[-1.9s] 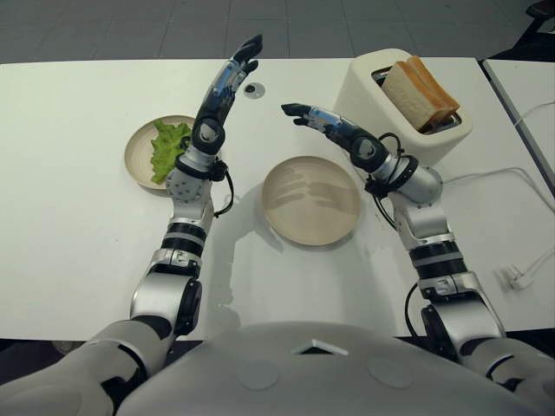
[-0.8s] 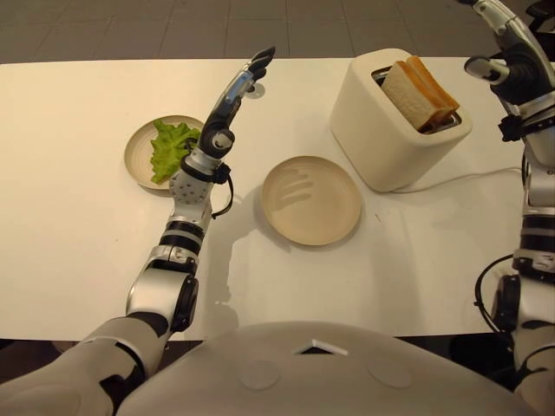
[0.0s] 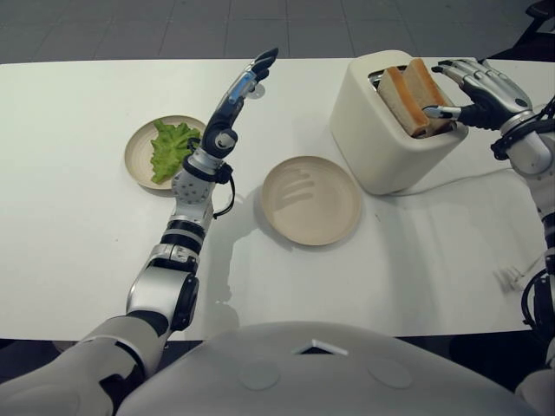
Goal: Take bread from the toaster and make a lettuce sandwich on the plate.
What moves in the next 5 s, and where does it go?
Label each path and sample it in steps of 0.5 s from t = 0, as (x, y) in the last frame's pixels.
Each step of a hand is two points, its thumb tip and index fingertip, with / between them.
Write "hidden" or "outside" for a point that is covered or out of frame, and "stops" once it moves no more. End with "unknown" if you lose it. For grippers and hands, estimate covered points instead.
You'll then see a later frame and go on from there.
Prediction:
bread slice: (426, 99) (428, 98) (460, 20) (379, 109) (297, 197) (283, 219) stops
bread slice: (402, 104) (414, 105) (412, 94) stops
green lettuce leaf: (174, 151) (174, 151) (174, 151) (174, 151) (174, 151) (176, 153) (178, 151) (191, 146) (246, 165) (302, 206) (296, 211)
beige plate: (311, 200) (311, 200) (311, 200) (302, 209) (292, 218) (289, 222) stops
beige plate: (171, 153) (171, 153) (171, 153) (171, 153) (171, 153) (171, 153) (171, 154) (177, 155) (190, 156) stops
left robot hand: (227, 138)/(277, 49) (227, 138)/(277, 49) (206, 133)/(250, 39) (199, 144)/(214, 81) (191, 156)/(178, 123) (194, 156)/(175, 124) (189, 157)/(178, 126) (190, 157)/(193, 136) (242, 174)/(249, 154) (290, 212)/(304, 195) (281, 211)/(293, 194)
right robot hand: (423, 110)/(433, 68) (429, 97)/(438, 81) (507, 6)/(520, 2) (407, 91)/(414, 83) (307, 176)/(307, 163) (316, 184)/(280, 152) (338, 181)/(275, 135) (341, 184)/(276, 137) (351, 177)/(283, 128) (355, 173)/(287, 123) (355, 173)/(287, 123)

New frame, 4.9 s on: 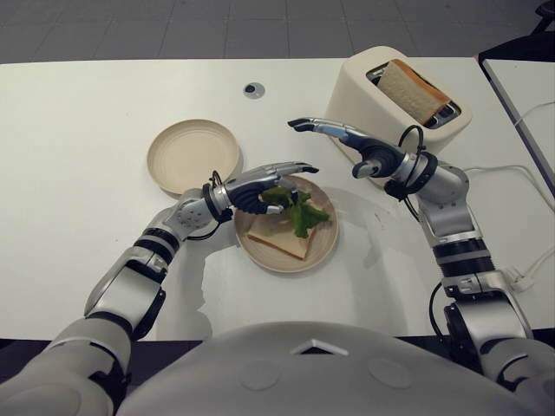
bread slice: (285, 222) (284, 222) (282, 228) (279, 232) (278, 232) (278, 232) (278, 232) (277, 234) (276, 232) (277, 225) (279, 218)
bread slice: (412, 94) (412, 94) (412, 94) (411, 94) (400, 103) (351, 149) (303, 195) (283, 217) (279, 217) (278, 209) (278, 205)
green lettuce leaf: (297, 210) (293, 216) (289, 214) (285, 213) (285, 213) (284, 214) (283, 215) (279, 216) (275, 214) (272, 208) (270, 205)
beige plate: (286, 223) (286, 223) (282, 226) (278, 228) (277, 228) (277, 228) (277, 228) (276, 230) (274, 231) (274, 226) (275, 220)
left robot hand: (283, 209)/(295, 192) (273, 222)/(285, 206) (250, 228)/(288, 196) (229, 235)/(289, 190) (214, 243)/(285, 199) (192, 238)/(275, 192) (169, 233)/(265, 184) (208, 256)/(286, 223) (234, 270)/(292, 241) (224, 285)/(260, 266) (195, 311)/(214, 308)
right robot hand: (355, 173)/(287, 123) (355, 173)/(287, 123) (388, 136)/(340, 66) (413, 105)/(390, 29) (393, 104)/(408, 72) (349, 139)/(356, 115) (305, 173)/(304, 159) (283, 194)/(282, 181) (286, 190)/(283, 173) (324, 226)/(316, 212) (371, 297)/(356, 289)

